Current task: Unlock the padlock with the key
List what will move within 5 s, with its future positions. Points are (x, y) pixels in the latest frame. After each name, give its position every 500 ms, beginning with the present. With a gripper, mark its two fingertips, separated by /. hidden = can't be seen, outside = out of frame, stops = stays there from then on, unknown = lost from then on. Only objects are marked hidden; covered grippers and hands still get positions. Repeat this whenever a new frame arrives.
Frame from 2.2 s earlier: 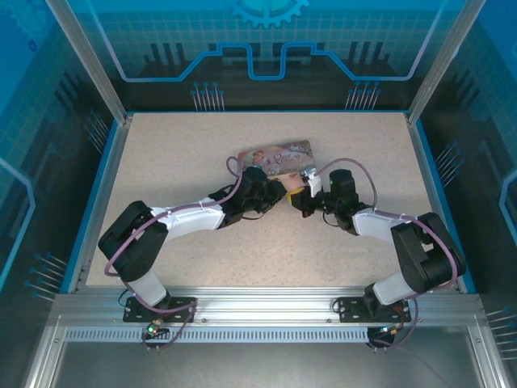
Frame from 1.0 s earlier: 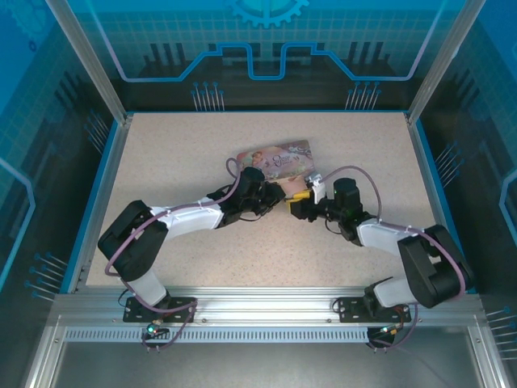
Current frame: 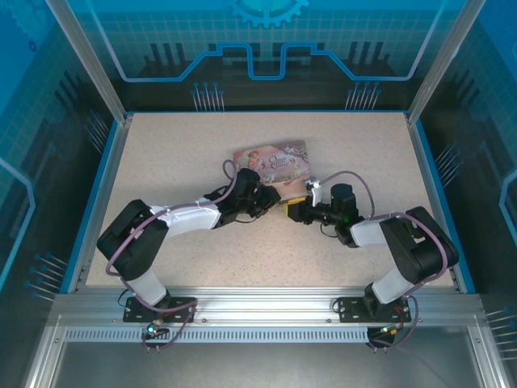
small blue padlock: (278, 203) (278, 202) (278, 202) (278, 201) (277, 200) (277, 199) (277, 198) (277, 196) (275, 196) (274, 195) (271, 193)
small silver keys: (284, 205) (284, 205) (284, 204) (283, 203) (283, 202) (282, 201) (281, 200) (281, 198) (279, 198) (278, 197) (275, 196)
robot's right gripper: (284, 206)/(289, 203) (285, 205)/(292, 199) (282, 213)/(288, 209) (287, 203)/(292, 202) (285, 203)/(289, 203) (281, 199)/(284, 199) (282, 198)/(283, 198) (283, 195)/(283, 195) (282, 194)/(282, 195) (280, 194)/(280, 195) (277, 195)/(277, 195)

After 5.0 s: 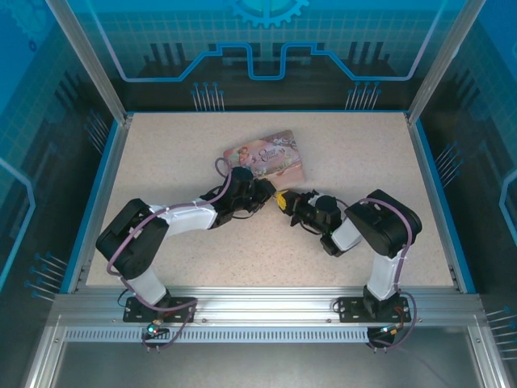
small blue padlock: (271, 193) (273, 194) (275, 196) (269, 192) (259, 183) (260, 185) (261, 185) (262, 185) hidden hidden (263, 187)
small silver keys: (275, 196) (277, 197) (279, 198) (274, 195) (264, 187) (265, 187) (266, 188) hidden hidden hidden hidden
robot's left gripper: (272, 194)/(275, 191) (272, 194)/(275, 191) (274, 197)/(276, 193) (268, 193)/(272, 189) (259, 183)/(262, 180) (259, 185)/(263, 181) (261, 185)/(265, 182) stops
robot's right gripper: (277, 195)/(277, 195) (277, 193)/(276, 197) (292, 200)/(294, 210) (290, 212)/(307, 205) (276, 212)/(287, 201) (272, 196)/(282, 186) (266, 194)/(275, 184) (265, 191)/(271, 184) (268, 187)/(271, 184) stops

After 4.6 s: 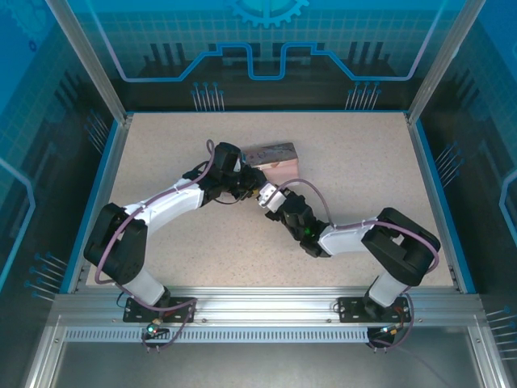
robot's right gripper: (269, 188)/(270, 187) (269, 189)/(270, 188) (269, 190)/(270, 190) (269, 191)/(270, 191) (269, 192)/(269, 192) (267, 193)/(267, 193) (267, 194)/(267, 194) (269, 203)/(276, 195) (266, 203)/(272, 196) (267, 201)/(271, 195) (269, 197)/(274, 191)

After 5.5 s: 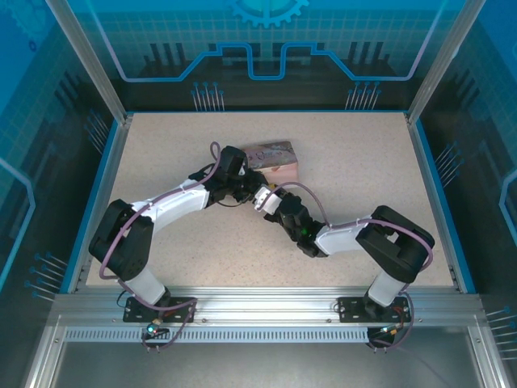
robot's left gripper: (263, 190)/(267, 186) (263, 189)/(267, 186) (264, 190)/(267, 186) (264, 189)/(267, 186) (263, 189)/(267, 185) (266, 188)/(270, 185) (268, 191)/(272, 188) (268, 195)/(272, 193) (268, 195)/(272, 192) (269, 200)/(273, 197) (272, 201)/(276, 198)
robot's right gripper: (266, 192)/(270, 187) (267, 192)/(271, 186) (269, 196)/(273, 190) (267, 192)/(271, 187) (268, 189)/(269, 188) (272, 189)/(273, 189) (273, 193)/(273, 193) (272, 197)/(272, 197) (278, 203)/(283, 199) (282, 204)/(287, 199) (277, 211)/(282, 208)

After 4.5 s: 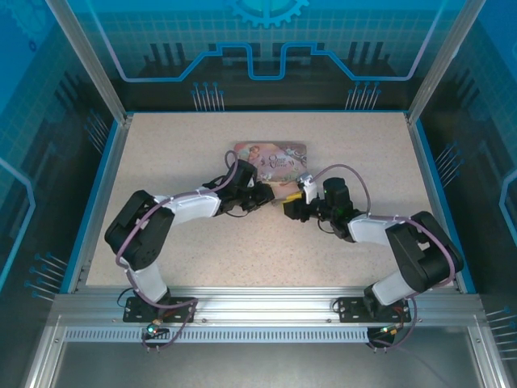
small silver keys: (275, 203) (275, 204) (275, 205) (276, 205) (278, 203) (279, 204) (279, 205) (278, 207) (274, 209) (267, 210) (267, 210)
robot's left gripper: (269, 200)/(273, 198) (272, 201)/(276, 198) (273, 199)/(276, 196) (275, 197)/(278, 194) (275, 197)/(279, 194) (274, 198)/(279, 194) (267, 204)/(279, 194) (258, 209)/(268, 200) (244, 197)/(256, 186) (221, 174)/(232, 162) (228, 170)/(239, 159)
robot's right gripper: (281, 204)/(287, 199) (277, 211)/(282, 208) (274, 208)/(279, 206) (277, 202)/(281, 200) (280, 199)/(280, 199) (280, 200)/(280, 200) (282, 204)/(282, 204) (278, 207)/(278, 207) (277, 208)/(277, 208) (272, 210)/(278, 207) (269, 208)/(276, 204)

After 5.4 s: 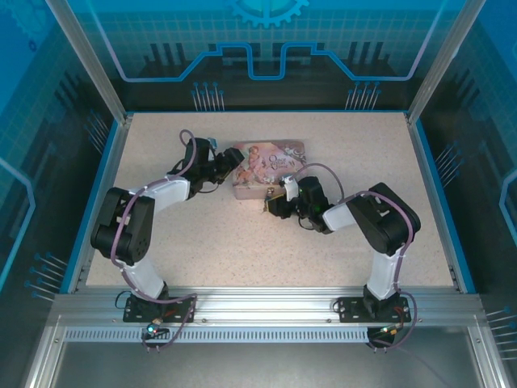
pink illustrated tin box: (269, 169) (271, 169) (275, 168) (278, 168) (277, 167) (277, 167) (278, 167) (280, 167) stops
small blue padlock: (269, 200) (271, 199) (276, 199) (280, 198) (279, 197) (279, 197) (283, 196) (286, 194) (290, 193) stops
small silver keys: (266, 209) (265, 207) (270, 206) (275, 205) (273, 205) (273, 204) (275, 203) (279, 202) (283, 201) stops
robot's left gripper: (232, 170)/(243, 158) (233, 170)/(243, 158) (239, 178)/(250, 167) (242, 181)/(253, 170) (242, 180)/(253, 169) (243, 180)/(253, 170) (245, 183)/(256, 173) (245, 186)/(256, 175) (251, 170)/(263, 162) (273, 172)/(286, 166) (273, 173)/(286, 167)
robot's right gripper: (267, 203)/(271, 201) (269, 205)/(273, 203) (276, 203)/(281, 201) (281, 203)/(285, 202) (279, 201)/(282, 200) (282, 200)/(282, 200) (285, 198)/(285, 199) (292, 196)/(292, 196) (293, 196)/(294, 196) (294, 195)/(294, 195) (297, 193)/(297, 193)

